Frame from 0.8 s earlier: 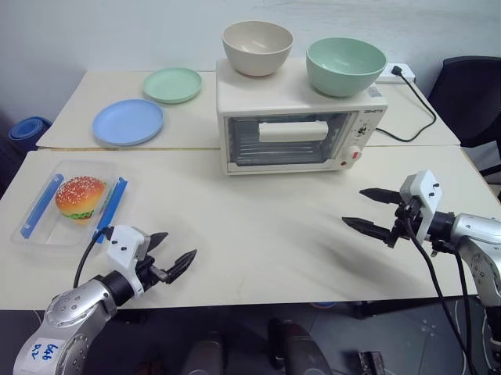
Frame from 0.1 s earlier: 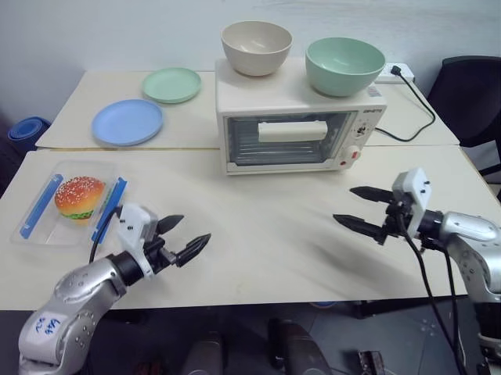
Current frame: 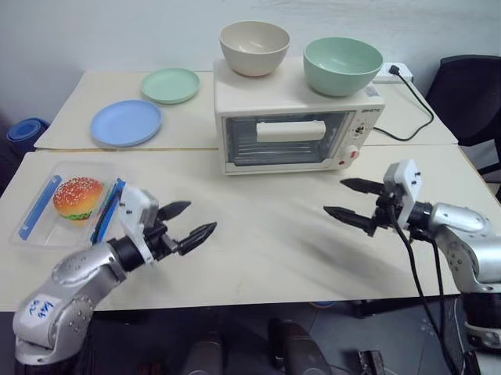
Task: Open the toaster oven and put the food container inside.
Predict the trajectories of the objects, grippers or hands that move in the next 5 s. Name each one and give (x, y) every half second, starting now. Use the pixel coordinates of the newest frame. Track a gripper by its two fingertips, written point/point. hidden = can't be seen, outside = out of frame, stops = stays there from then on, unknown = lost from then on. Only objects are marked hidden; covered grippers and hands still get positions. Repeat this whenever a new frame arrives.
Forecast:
glass toaster oven door with white handle: (283, 139) (279, 138) (282, 150) (284, 168) (287, 179) (285, 193) (281, 199) stops
clear food container with blue clips: (69, 205) (62, 208) (58, 209) (58, 209) (64, 205) (68, 204) (66, 205) (65, 205) (70, 202) (69, 201) (74, 197)
toy hamburger with sesame bun: (79, 198) (73, 200) hidden (68, 200) (74, 198) (78, 197) (76, 198) (76, 197) (81, 195) (81, 193) (86, 189)
left gripper: (191, 202)/(217, 223) (194, 178)/(218, 207) (186, 148)/(212, 175) (221, 143)/(229, 154) (236, 158)/(239, 165) (234, 187)/(237, 194) (207, 196)/(219, 205) (132, 212)/(144, 220) (43, 230)/(50, 236) (53, 226)/(59, 230) (59, 221)/(64, 225)
right gripper: (341, 181)/(323, 208) (321, 140)/(304, 167) (311, 150)/(292, 179) (310, 175)/(288, 204) (330, 200)/(313, 229) (346, 202)/(331, 236) (335, 186)/(325, 226) (311, 180)/(307, 219) (291, 180)/(293, 216) (302, 179)/(299, 215) (310, 179)/(306, 215)

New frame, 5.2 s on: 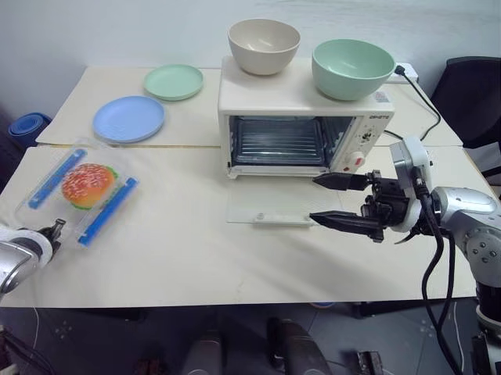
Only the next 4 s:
clear food container with blue clips: (78, 194) (208, 180) (265, 194) (266, 194) (270, 194) (278, 165) (279, 142) (276, 137) (274, 138)
toy hamburger with sesame bun: (90, 186) (217, 182) (271, 195) (272, 195) (276, 195) (286, 166) (287, 140) (284, 133) (282, 134)
left gripper: (60, 220)/(65, 223) (167, 180)/(166, 184) (230, 172)/(230, 175) (212, 134)/(213, 136) (206, 207)/(207, 209) (233, 187)/(234, 189) (239, 162)/(240, 164) (212, 166)/(214, 175) (171, 174)/(178, 210)
right gripper: (312, 180)/(309, 215) (341, 182)/(330, 216) (354, 180)/(334, 211) (348, 181)/(334, 207) (295, 241)/(294, 243) (300, 199)/(299, 201) (305, 168)/(303, 170) (306, 182)/(305, 184) (319, 233)/(318, 235)

